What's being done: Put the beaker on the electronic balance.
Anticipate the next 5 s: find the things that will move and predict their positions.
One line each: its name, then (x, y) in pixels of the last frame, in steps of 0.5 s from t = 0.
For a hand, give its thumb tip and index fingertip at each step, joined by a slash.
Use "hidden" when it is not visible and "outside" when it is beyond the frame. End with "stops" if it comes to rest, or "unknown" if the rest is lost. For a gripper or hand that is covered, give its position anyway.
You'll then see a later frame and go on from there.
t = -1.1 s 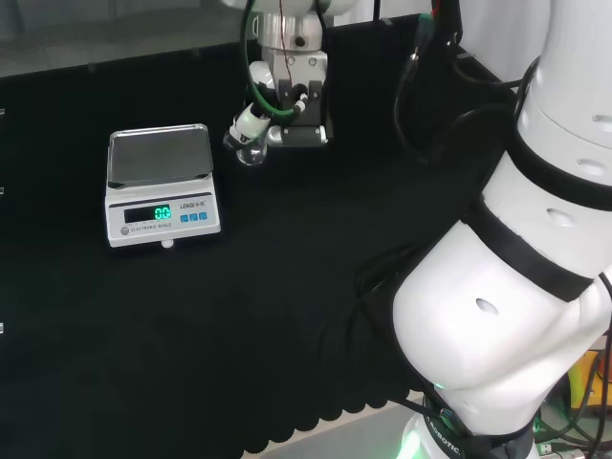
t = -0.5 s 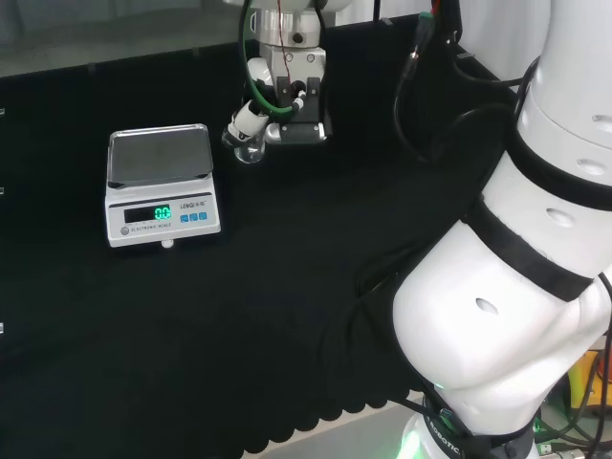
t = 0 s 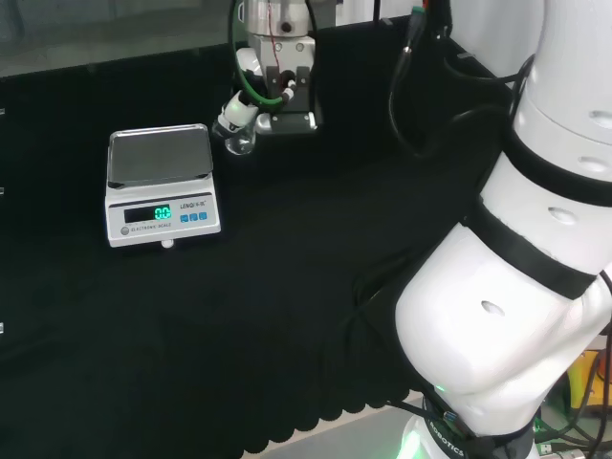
clear glass beaker: (238, 128) (206, 109) (187, 120) (169, 131) (161, 136) (159, 139) (157, 142) stops
robot hand: (219, 132)/(249, 110) (188, 112)/(216, 90) (171, 122)/(198, 100) (153, 133)/(179, 111) (145, 139)/(170, 116) (144, 143)/(167, 119) (142, 147)/(163, 122) (130, 149)/(159, 117) (115, 145)/(156, 110) (116, 124)/(164, 89) (122, 106)/(172, 72)

